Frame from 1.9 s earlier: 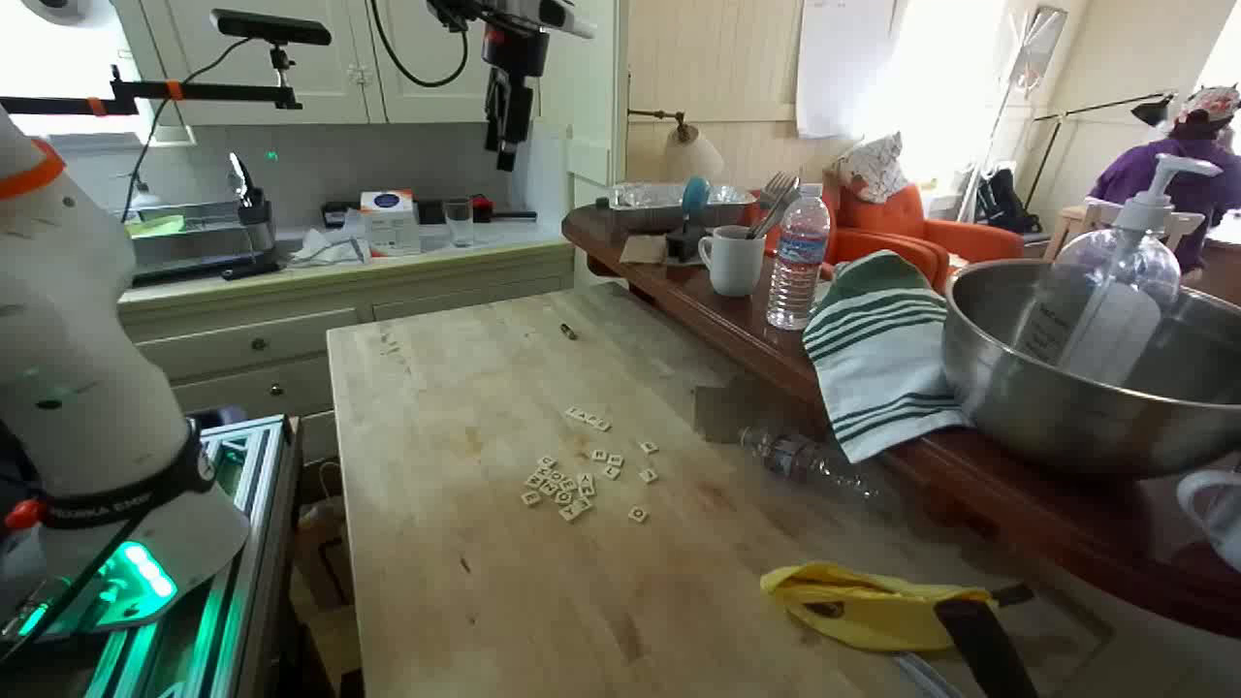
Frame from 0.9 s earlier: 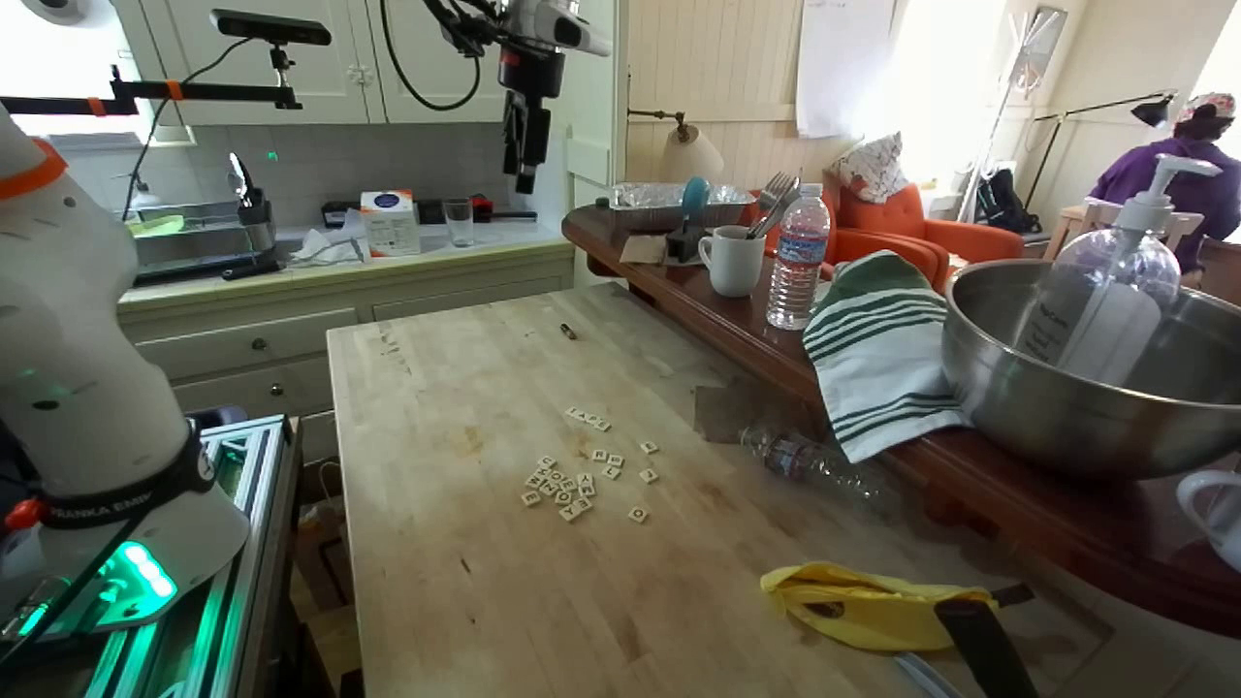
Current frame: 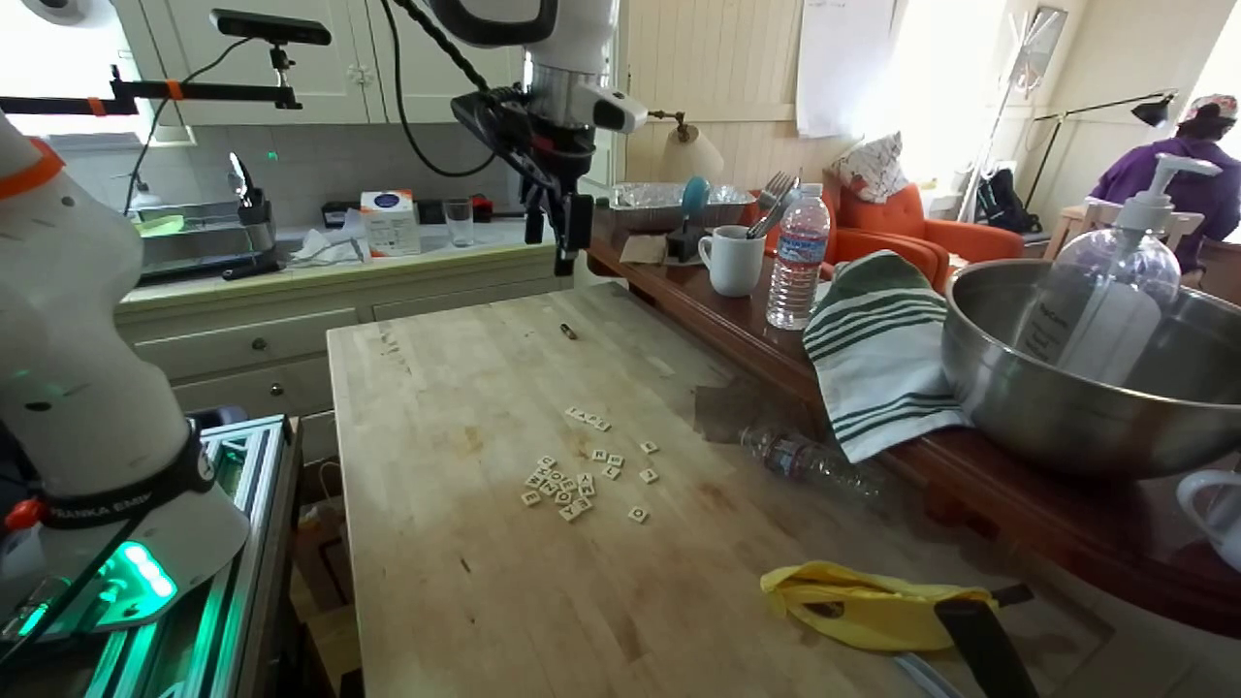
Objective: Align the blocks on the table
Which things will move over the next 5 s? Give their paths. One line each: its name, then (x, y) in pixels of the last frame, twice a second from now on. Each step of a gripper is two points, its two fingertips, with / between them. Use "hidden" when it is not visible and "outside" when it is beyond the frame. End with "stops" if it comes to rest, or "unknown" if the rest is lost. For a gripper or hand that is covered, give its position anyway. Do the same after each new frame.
gripper: (563, 276)/(535, 247) (566, 289)/(538, 258) (558, 339)/(513, 315) (586, 397)/(535, 371) (596, 399)/(545, 376) (619, 427)/(575, 415) (609, 448)/(599, 445) (601, 454)/(600, 454) (598, 460)/(598, 460) (600, 458)/(600, 458) (605, 449)/(604, 448)

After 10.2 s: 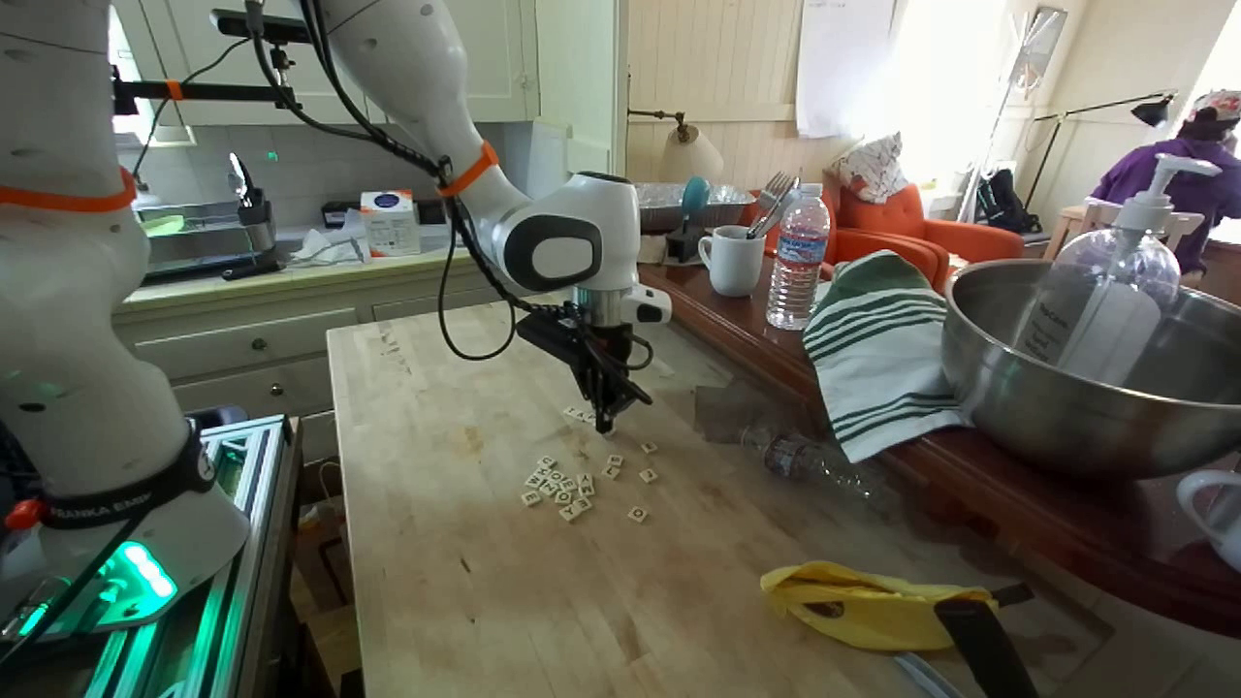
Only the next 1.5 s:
gripper: (605, 430)/(605, 430) (611, 425)/(600, 419) (617, 414)/(582, 397) (614, 405)/(571, 385)

